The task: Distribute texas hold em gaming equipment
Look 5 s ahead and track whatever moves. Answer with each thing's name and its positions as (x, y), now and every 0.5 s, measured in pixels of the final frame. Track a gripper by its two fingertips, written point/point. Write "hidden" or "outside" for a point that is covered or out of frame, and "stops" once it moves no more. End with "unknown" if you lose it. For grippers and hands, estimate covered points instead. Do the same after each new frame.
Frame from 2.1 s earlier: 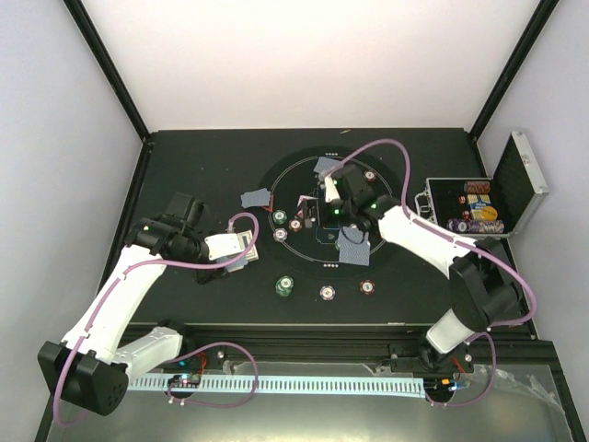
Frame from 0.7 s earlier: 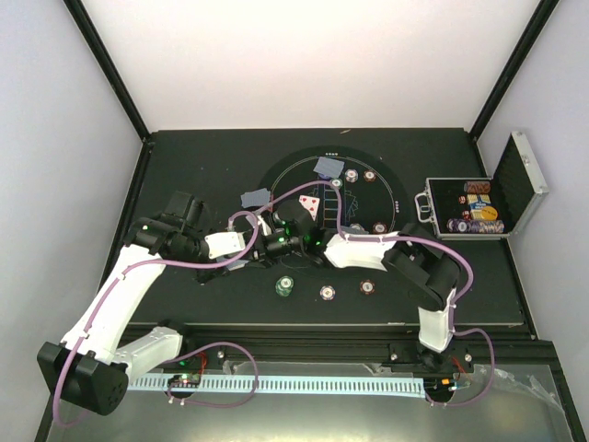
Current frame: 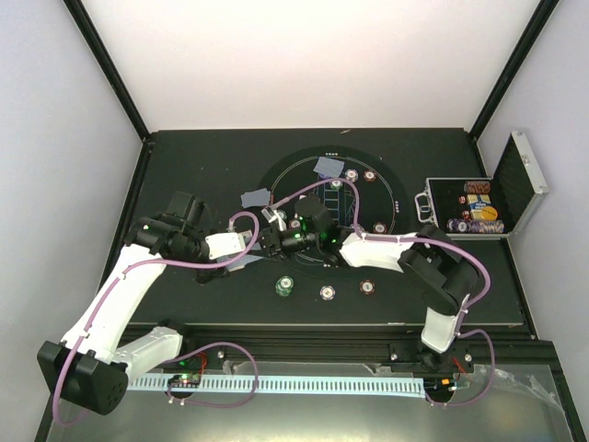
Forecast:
red-suit playing card: (247, 252) (262, 242) hidden hidden hidden hidden hidden (317, 211) stops
robot's right gripper: (243, 250)/(247, 253) (258, 242)/(258, 242) (293, 182)/(293, 182) (324, 187)/(324, 187) (322, 209)/(323, 207) (315, 220)/(325, 204) (313, 231)/(326, 216) (327, 219)/(337, 217) (332, 217)/(332, 217) (332, 206)/(332, 206) (335, 211)/(336, 211)

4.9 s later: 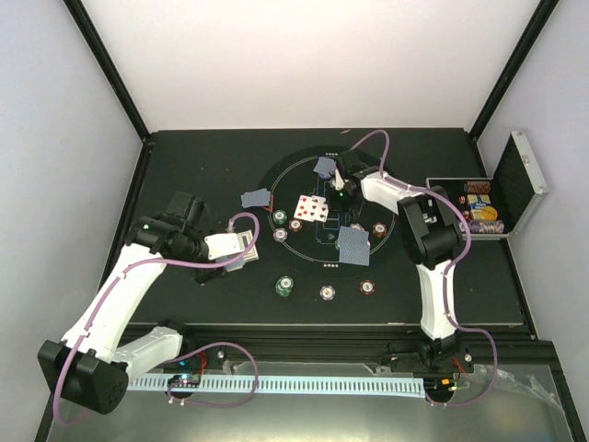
black-suit playing card: (231, 257) (231, 257) (231, 257) (231, 257) (232, 257) (232, 257) (232, 257) (232, 256) (233, 256) (241, 254) (258, 243)
blue-backed playing card: (353, 239) (354, 243) (356, 254) (356, 254) hidden hidden hidden hidden hidden hidden (356, 254)
robot's right gripper: (332, 207)/(334, 207) (342, 225)/(343, 225) (350, 238)/(350, 238) (345, 222)/(353, 223) (272, 245)/(288, 247) (243, 260)/(256, 266) (257, 251)/(271, 257) (230, 256)/(241, 260) (226, 258)/(234, 263) (242, 252)/(243, 253) (260, 241)/(260, 241)

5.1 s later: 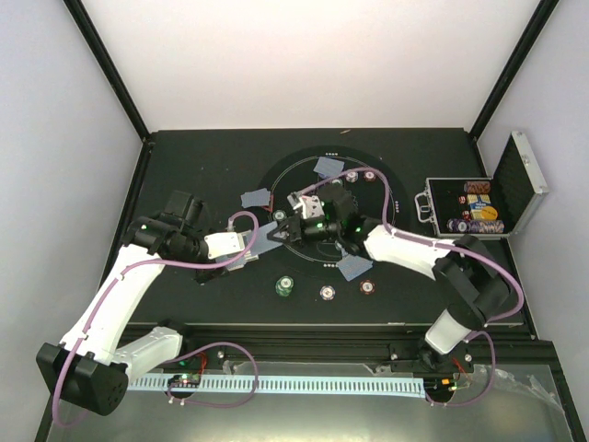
black-suit playing card: (264, 239) hidden hidden hidden (328, 209) (328, 209) hidden hidden (329, 209) stops
blue-backed playing card: (231, 256) (231, 256) (231, 256) (230, 255) (229, 255) (229, 254) (229, 254) (230, 253) (231, 253) (236, 251) (253, 240)
robot's right gripper: (268, 236)/(268, 236) (323, 189)/(323, 189) (328, 196)/(328, 196) (321, 219)/(330, 204) (315, 189)/(348, 175) (290, 206)/(315, 207) (251, 238)/(268, 243) (235, 249)/(248, 256) (222, 257)/(233, 264) (233, 251)/(242, 255) (248, 244)/(249, 244)

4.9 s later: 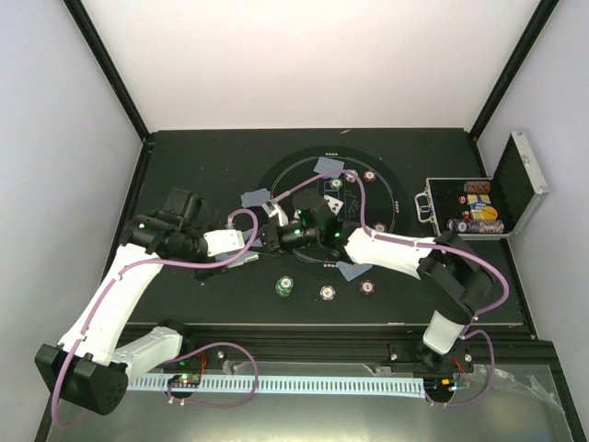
blue-backed playing card: (250, 241) (273, 233) (333, 205) (346, 202) (350, 205) hidden (351, 206) stops
robot's right gripper: (245, 246)/(247, 247) (275, 232)/(275, 232) (337, 201)/(337, 201) (349, 203)/(349, 203) (355, 204)/(367, 209) (313, 205)/(334, 211) (245, 242)/(261, 249) (231, 253)/(244, 261) (227, 257)/(238, 265) (239, 250)/(245, 253) (247, 247)/(249, 248)

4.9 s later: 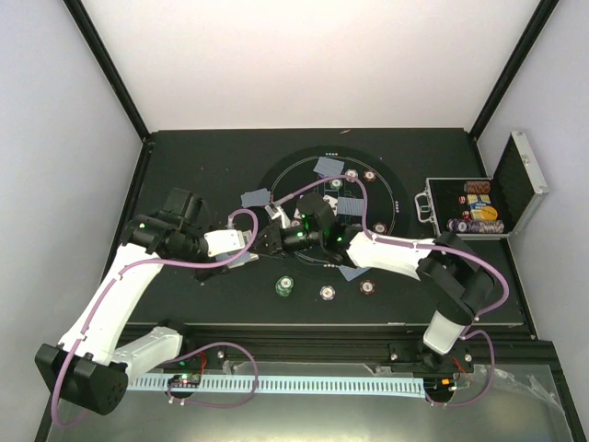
blue-backed card deck: (228, 255) (228, 255) (228, 255) (228, 255) (228, 255) (225, 253) (213, 250) (210, 252) (211, 256) stops
blue-backed playing card: (235, 253) (233, 253) (233, 253) (240, 251) (257, 246) (315, 214) (355, 204) (363, 205) (361, 207) stops
robot's left gripper: (223, 246)/(228, 270) (223, 246)/(228, 270) (222, 247)/(227, 271) (222, 247)/(227, 271) (222, 247)/(227, 271) (221, 246)/(227, 269) (201, 246)/(210, 264) (202, 248)/(211, 265) (203, 249)/(212, 269) (198, 229)/(212, 256) (198, 200)/(225, 217)
robot's right gripper: (246, 247)/(249, 249) (241, 250)/(251, 255) (230, 254)/(239, 258) (243, 248)/(245, 249) (259, 243)/(259, 243) (313, 213)/(313, 213) (364, 201)/(364, 201) (367, 201)/(367, 201) (366, 203)/(370, 207) (367, 193)/(387, 206) (408, 197)/(439, 212)

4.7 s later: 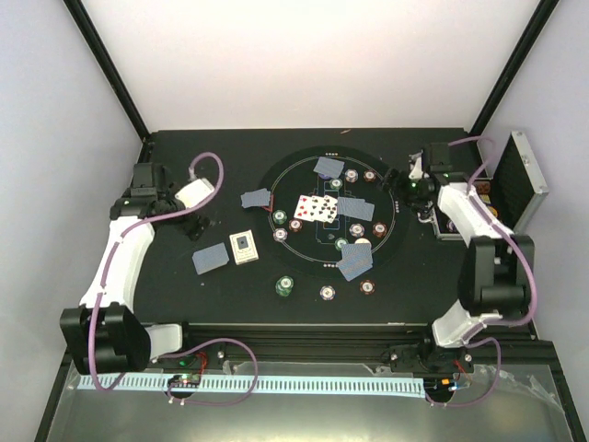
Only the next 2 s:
robot's left gripper: (191, 199)/(213, 224) (203, 214)/(231, 226) (195, 205)/(226, 217) (187, 194)/(220, 201) (186, 196)/(219, 202)
robot's right gripper: (379, 186)/(403, 199) (424, 210)/(458, 224) (431, 209)/(465, 222) (414, 201)/(449, 207) (412, 199)/(447, 204)

